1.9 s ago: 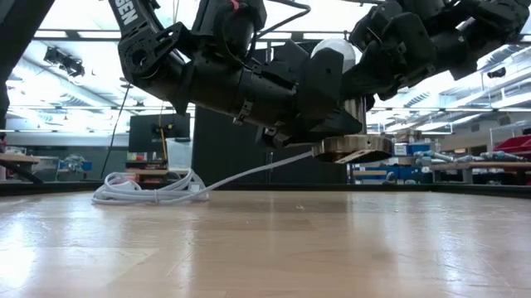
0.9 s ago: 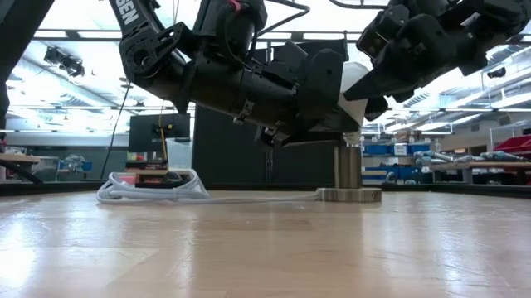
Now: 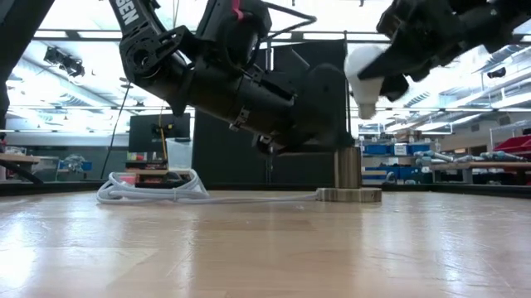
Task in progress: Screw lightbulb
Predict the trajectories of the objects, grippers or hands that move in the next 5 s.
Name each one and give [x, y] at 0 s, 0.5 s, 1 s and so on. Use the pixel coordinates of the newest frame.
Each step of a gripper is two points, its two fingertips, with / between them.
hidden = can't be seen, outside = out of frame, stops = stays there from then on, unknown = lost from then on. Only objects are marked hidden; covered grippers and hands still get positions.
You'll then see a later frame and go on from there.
white lightbulb: [366, 78] [365, 90] [354, 104] [349, 118] [349, 123] [350, 122] [352, 122] [354, 122] [360, 115] stops
metal lamp socket with round base: [348, 180] [348, 180] [348, 180] [349, 180] [350, 180] [353, 180] [356, 180] stops
robot's left gripper: [336, 143]/[354, 137] [329, 161]/[347, 155] [322, 158]/[342, 153] [323, 155]/[347, 151] [326, 157]/[348, 155] [353, 164]/[377, 164] [365, 167]/[381, 170] [360, 175]/[379, 176] stops
robot's right gripper: [359, 77]/[351, 93] [356, 85]/[351, 101] [341, 96]/[336, 112] [338, 127]/[335, 142] [339, 125]/[335, 140] [340, 128]/[336, 143] [343, 131]/[340, 147] [340, 133]/[339, 145] [347, 131]/[346, 143] [341, 122]/[340, 133] [345, 128]/[342, 137]

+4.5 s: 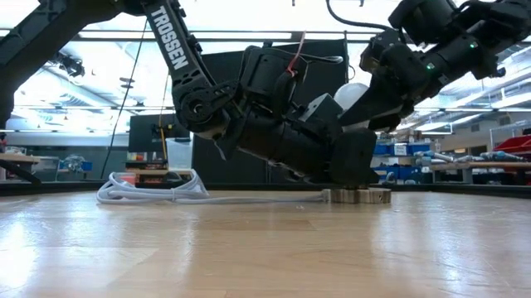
robot's right gripper: [341, 122]/[340, 133] [345, 128]/[342, 137] [347, 131]/[342, 140] [346, 127]/[338, 137] [345, 108]/[334, 121] [363, 62]/[355, 74] [391, 107]/[386, 114] [373, 131]/[368, 128] [361, 134]/[353, 131] [357, 129]/[348, 128] [357, 128]/[348, 129]

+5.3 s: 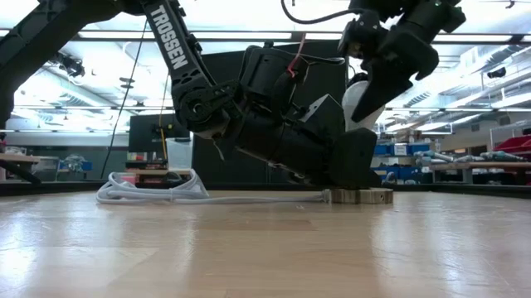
white lightbulb: [362, 113] [358, 118] [357, 119] [356, 119] [355, 119] [354, 119] [392, 132] [483, 178] [423, 183] [366, 183] [335, 181]
metal lamp socket with round base: [359, 180] [359, 180] [360, 180] [360, 180] [361, 180] [363, 180] [362, 180] [356, 180] [350, 180] [341, 180] [335, 180]
robot's left gripper: [360, 179]/[379, 179] [362, 176]/[380, 177] [363, 176]/[381, 177] [363, 176]/[381, 176] [363, 176]/[381, 176] [362, 176]/[381, 176] [360, 178]/[378, 178] [360, 181]/[378, 181] [333, 175]/[356, 180] [332, 115]/[356, 118] [333, 73]/[352, 57]
robot's right gripper: [356, 119]/[345, 124] [351, 127]/[341, 133] [348, 131]/[337, 137] [341, 134]/[344, 141] [337, 132]/[341, 140] [338, 116]/[338, 126] [344, 104]/[339, 119] [370, 101]/[364, 110] [401, 86]/[392, 95] [414, 96]/[407, 103] [470, 139]/[433, 146]

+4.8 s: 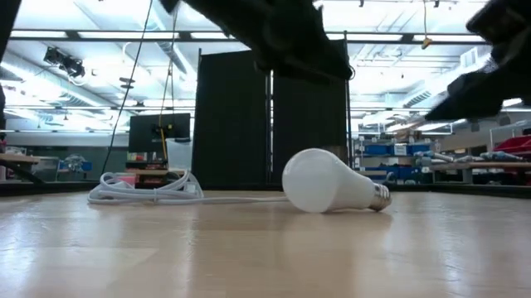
white lightbulb: [331, 182] [341, 180] [350, 178] [360, 176] [365, 154] [369, 132] [366, 97] [357, 61] [353, 61] [360, 56] [343, 60]
robot's left gripper: [332, 79]/[351, 71] [321, 96]/[347, 77] [320, 173]/[349, 175] [333, 163]/[365, 161] [339, 154]/[375, 149] [353, 81]/[388, 68] [334, 26]/[369, 19] [323, 99]/[356, 103] [301, 105]/[329, 114] [318, 101]/[344, 89] [301, 84]/[323, 66]
robot's right gripper: [453, 104]/[426, 117] [465, 173]/[420, 167] [409, 200]/[378, 181] [400, 204]/[360, 182] [410, 213]/[372, 196] [407, 206]/[378, 195] [388, 110]/[378, 110] [361, 77]/[357, 85] [355, 76]/[352, 84] [362, 69]/[360, 78] [345, 73]/[342, 83]

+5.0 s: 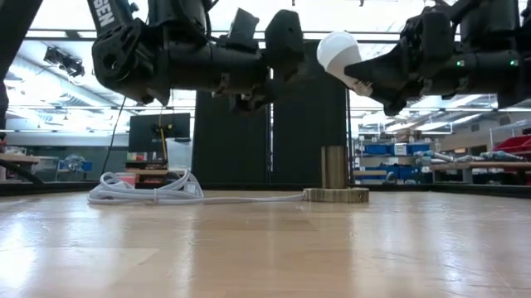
white lightbulb: [343, 60] [347, 70] [343, 89] [344, 102] [343, 113] [340, 118] [339, 119] [342, 119] [347, 119] [343, 120] [340, 120]
robot's left gripper: [301, 84]/[323, 66] [304, 83]/[327, 68] [303, 92]/[325, 80] [310, 142]/[332, 135] [321, 152]/[343, 150] [326, 155]/[348, 154] [336, 169]/[357, 172] [341, 168]/[355, 170] stops
robot's right gripper: [345, 73]/[342, 83] [325, 84]/[324, 93] [327, 105]/[326, 112] [331, 121]/[330, 127] [332, 129]/[329, 134] [335, 142]/[332, 146] [335, 143]/[333, 148] [336, 143]/[333, 148] [343, 139]/[337, 145] [338, 132]/[332, 138] [338, 140]/[333, 146]

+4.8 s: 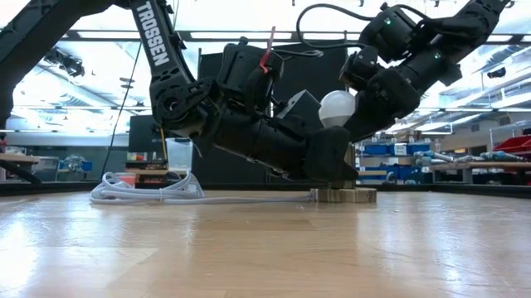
robot's right gripper: [334, 144]/[329, 149] [345, 142]/[338, 147] [355, 139]/[348, 144] [350, 135]/[345, 141] [352, 136]/[347, 141] [342, 126]/[338, 131] [333, 141]/[328, 145] [326, 132]/[321, 137] [327, 137]/[325, 140] [329, 141]/[330, 143] [326, 144]/[334, 147]

